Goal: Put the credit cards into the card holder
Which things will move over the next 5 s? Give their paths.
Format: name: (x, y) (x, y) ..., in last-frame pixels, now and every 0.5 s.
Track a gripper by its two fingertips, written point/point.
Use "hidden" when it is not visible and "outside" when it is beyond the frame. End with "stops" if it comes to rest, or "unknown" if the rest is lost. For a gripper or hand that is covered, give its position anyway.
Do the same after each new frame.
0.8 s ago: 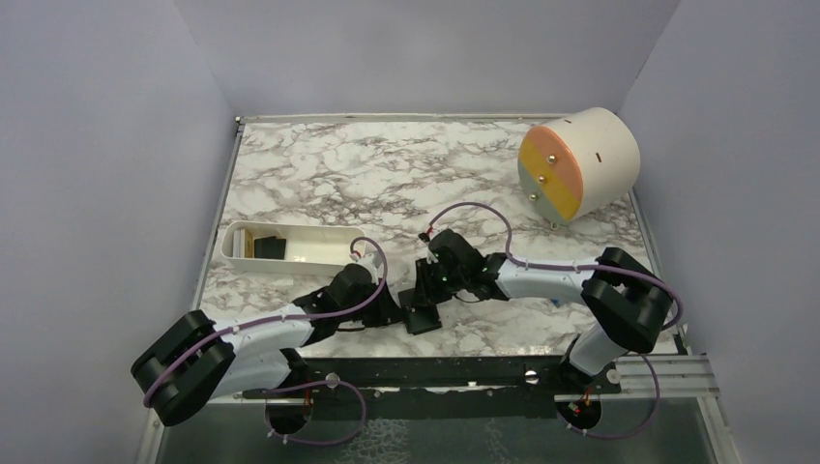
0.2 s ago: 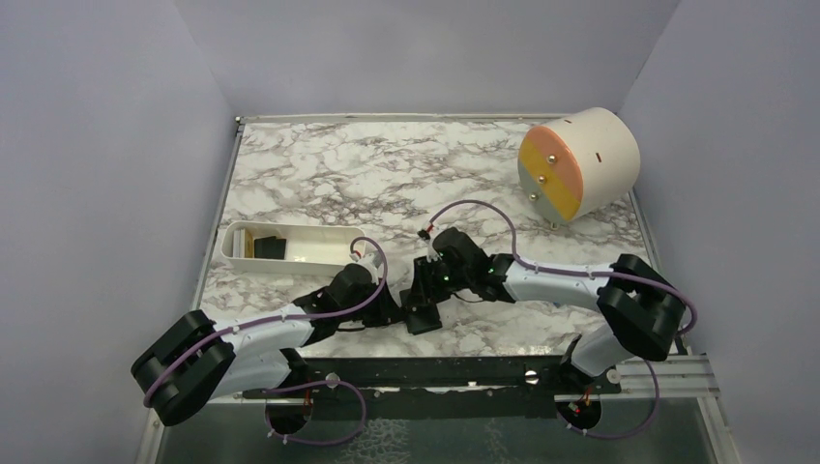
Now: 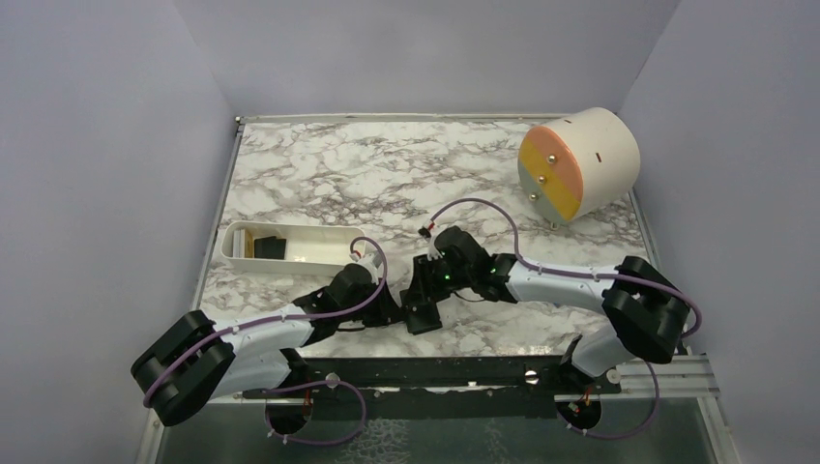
robot's left gripper: (404, 316)/(405, 316) (404, 316)/(405, 316) (403, 316)/(406, 316) (399, 305)/(404, 304) (404, 296)/(407, 295) (406, 300)/(410, 300) (406, 301)/(409, 300) (405, 302)/(409, 302) (414, 305)/(414, 305) (420, 312)/(420, 312) (420, 313)/(420, 313)
robot's right gripper: (405, 300)/(413, 297) (407, 308)/(414, 305) (407, 307)/(410, 306) (409, 306)/(410, 306) (414, 310)/(415, 310) (415, 308)/(416, 308) (420, 311)/(422, 310) stops

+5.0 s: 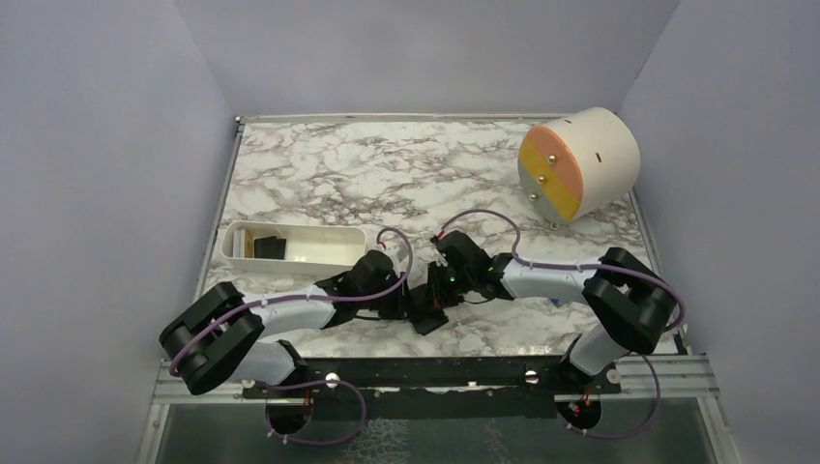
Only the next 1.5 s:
robot's left gripper: (420, 313)/(420, 313) (415, 297)/(415, 297) (391, 264)/(407, 264) (357, 214)/(393, 219)
robot's right gripper: (421, 309)/(423, 309) (421, 308)/(422, 308) (423, 278)/(438, 276) (464, 225)/(500, 220)

